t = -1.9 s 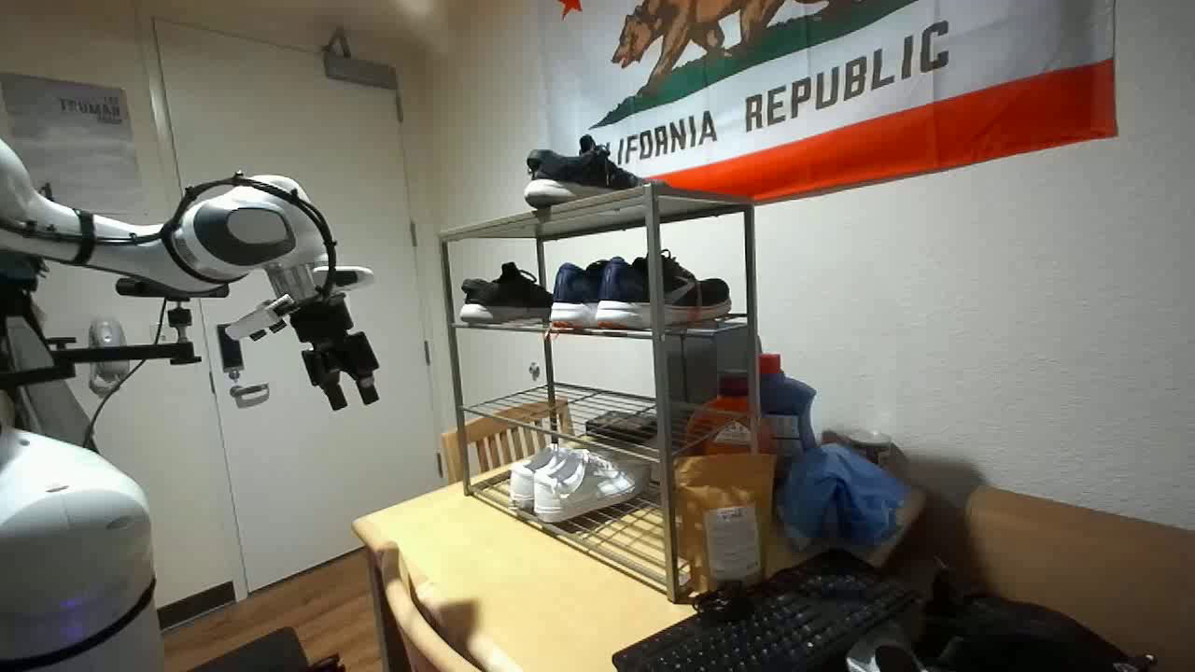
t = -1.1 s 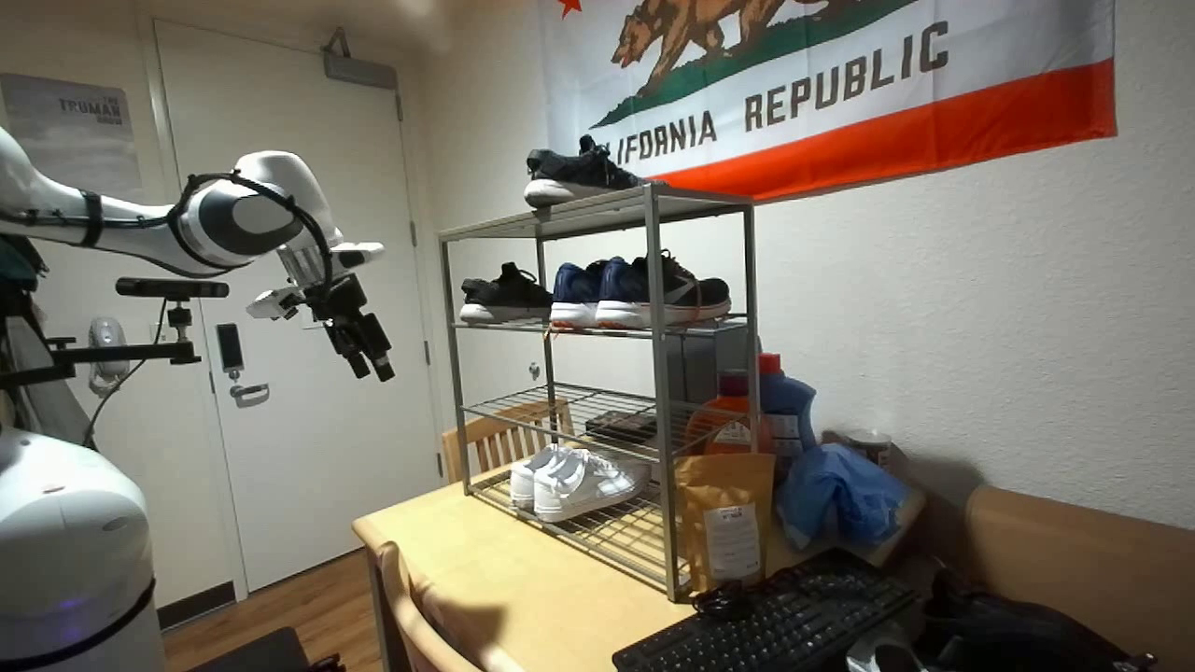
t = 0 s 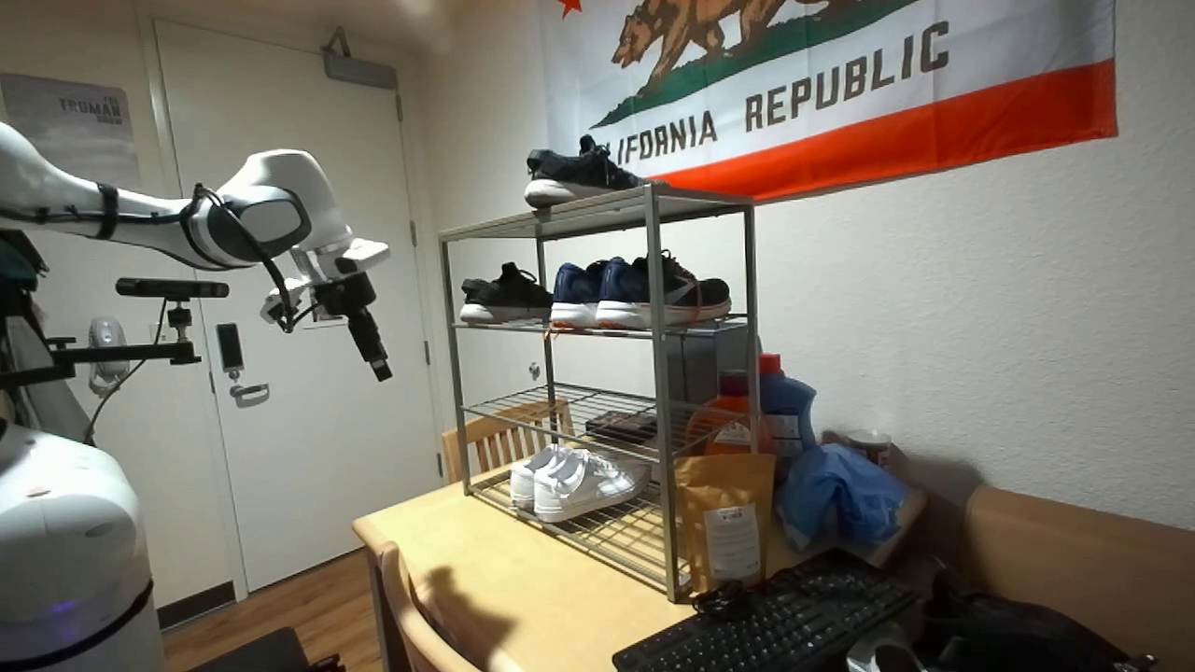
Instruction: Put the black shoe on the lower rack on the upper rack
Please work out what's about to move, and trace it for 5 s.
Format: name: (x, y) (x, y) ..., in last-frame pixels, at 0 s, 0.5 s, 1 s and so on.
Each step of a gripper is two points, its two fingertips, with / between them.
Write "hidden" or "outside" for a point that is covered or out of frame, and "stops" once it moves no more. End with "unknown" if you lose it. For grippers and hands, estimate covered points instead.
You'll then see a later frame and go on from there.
gripper: (388, 377)/(382, 360) (400, 366)/(403, 337) (414, 359)/(419, 327) (413, 359)/(418, 328) (424, 318)/(429, 283) (441, 300)/(452, 265) (453, 293)/(468, 260) (457, 304)/(476, 272) (460, 302)/(474, 279) (463, 298)/(469, 288) (453, 291)/(457, 283)

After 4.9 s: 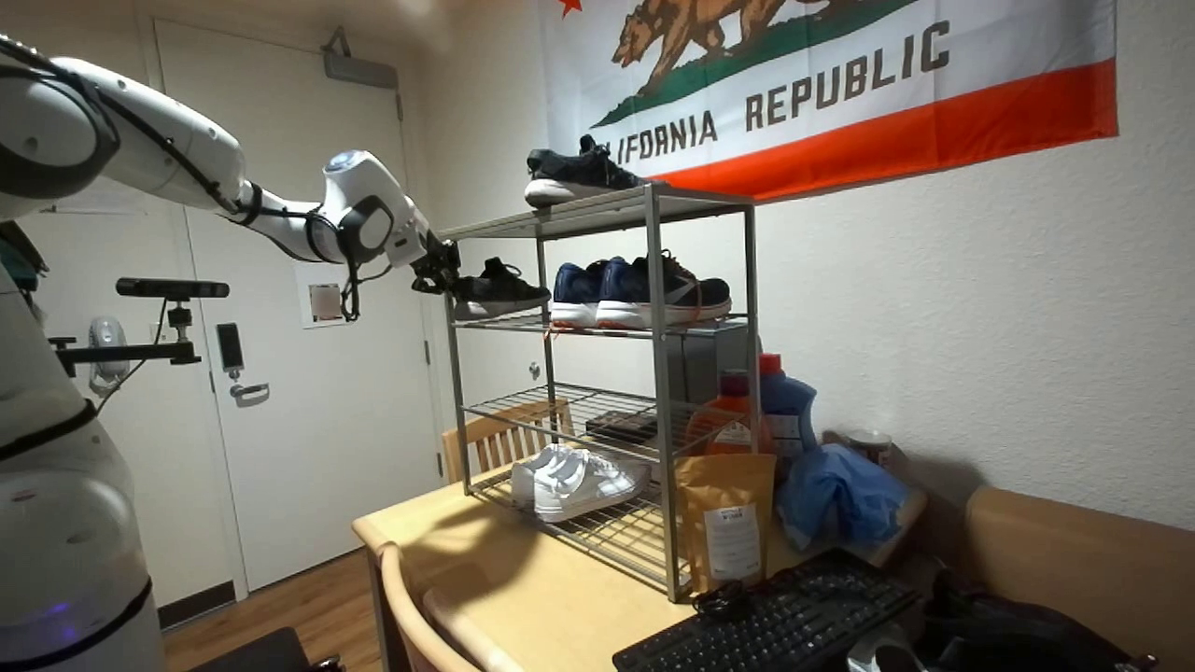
black shoe with white sole: (497, 295) (473, 299) (449, 303) (426, 300) (404, 281) (389, 266) (383, 255) (378, 247) (376, 238) (384, 229) (390, 208)
gripper: (455, 294)/(459, 286) (443, 278)/(448, 271) (415, 305)/(420, 297) (370, 303)/(375, 294) (345, 283)/(350, 274) (334, 268)/(338, 257) (329, 260)/(333, 250) (322, 253)/(325, 243) (317, 245)/(320, 234) (328, 238)/(331, 227) (331, 219)/(333, 207)

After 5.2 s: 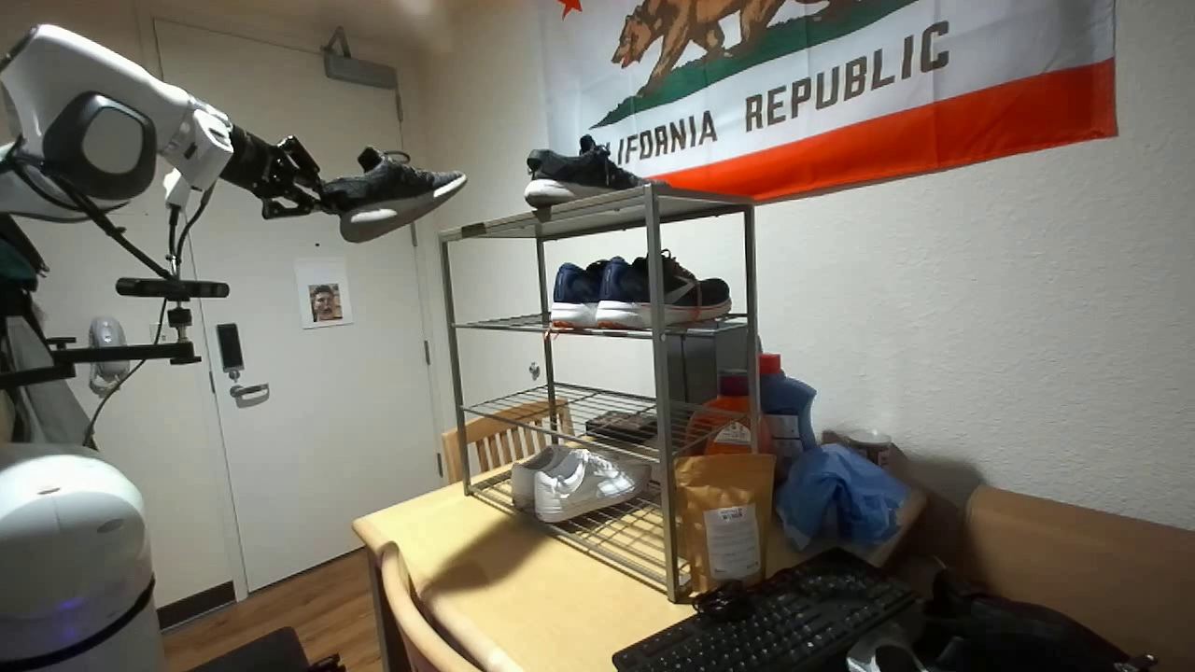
black shoe with white sole: (392, 198) (413, 177) (437, 168) (459, 162) (474, 163) (485, 174) (492, 168) (499, 162) (504, 163) (508, 170) (511, 178)
gripper: (335, 209)/(337, 198) (358, 187)/(360, 175) (384, 175)/(387, 164) (409, 167)/(413, 156) (424, 167)/(428, 156) (437, 174)/(442, 164) (439, 151)/(445, 141) (451, 149)/(458, 140) (460, 152)/(467, 144) (464, 167)/(470, 159) (466, 173)/(473, 165)

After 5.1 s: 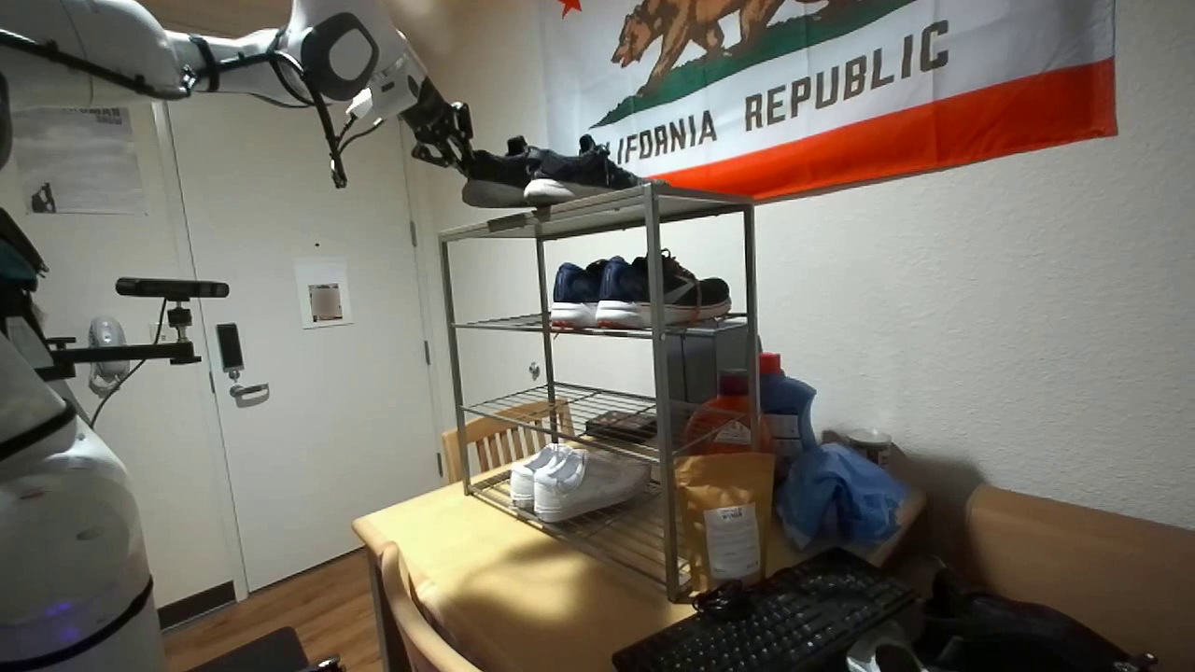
black shoe with white sole: (512, 179) (519, 179) (527, 180) (536, 182) stops
gripper: (467, 173)/(474, 164) (477, 172)/(484, 164) (483, 172)/(490, 163) (497, 176)/(504, 168) (503, 182)/(510, 174) (502, 184)/(510, 175) (488, 179)/(512, 152) (465, 142)/(491, 105) (460, 146)/(486, 109) (447, 173)/(476, 138) (444, 215)/(479, 186)

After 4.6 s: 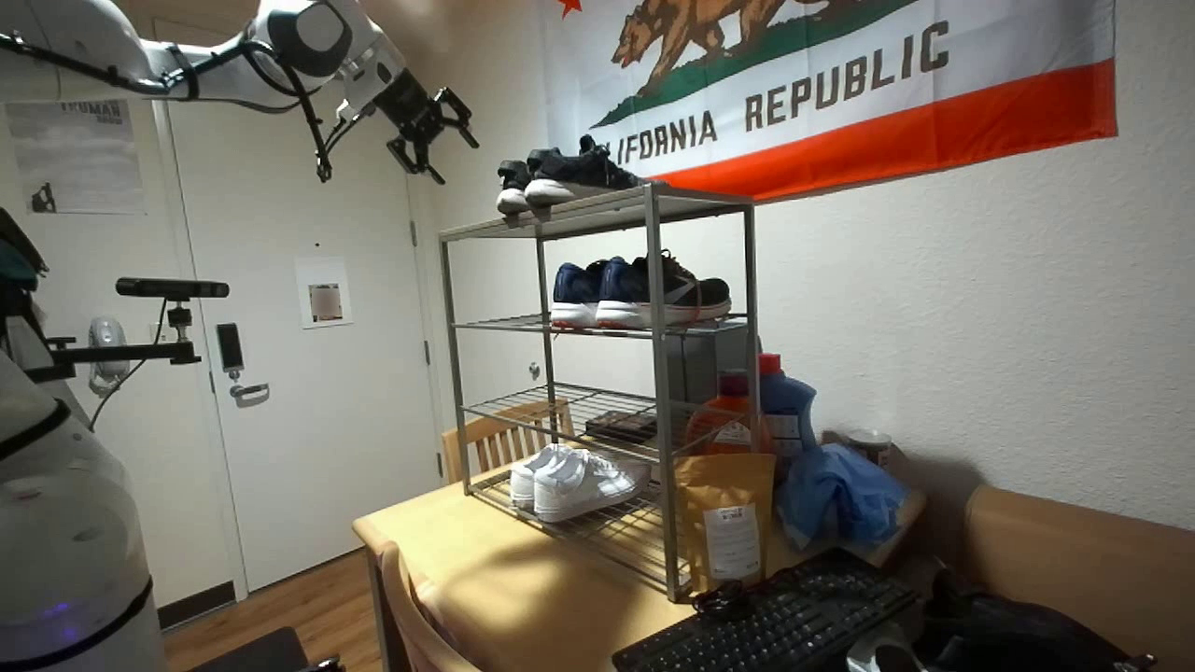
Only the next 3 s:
gripper: (445, 181)/(475, 147) (446, 222)/(482, 194) (451, 241)/(489, 216) (437, 261)/(479, 242) (437, 267)/(479, 249) (425, 300)/(467, 285) (409, 319)/(453, 307)

